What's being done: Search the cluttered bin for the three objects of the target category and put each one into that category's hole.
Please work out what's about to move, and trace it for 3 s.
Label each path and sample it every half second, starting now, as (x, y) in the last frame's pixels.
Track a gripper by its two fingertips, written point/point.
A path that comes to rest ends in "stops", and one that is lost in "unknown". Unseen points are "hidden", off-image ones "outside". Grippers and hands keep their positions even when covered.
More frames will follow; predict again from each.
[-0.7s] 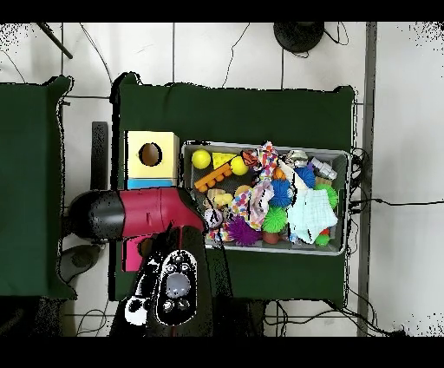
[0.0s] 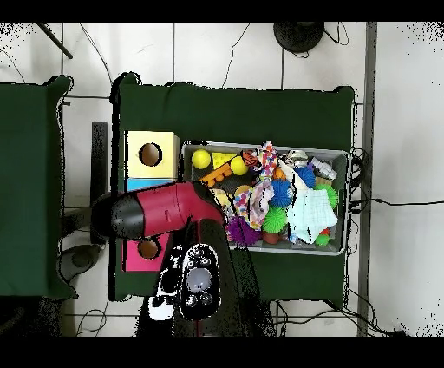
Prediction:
gripper: (165, 201)/(179, 207) (164, 201)/(177, 206) (155, 200)/(169, 205) (155, 197)/(168, 201) (158, 193)/(172, 198) (154, 196)/(169, 201) (177, 190)/(191, 195)

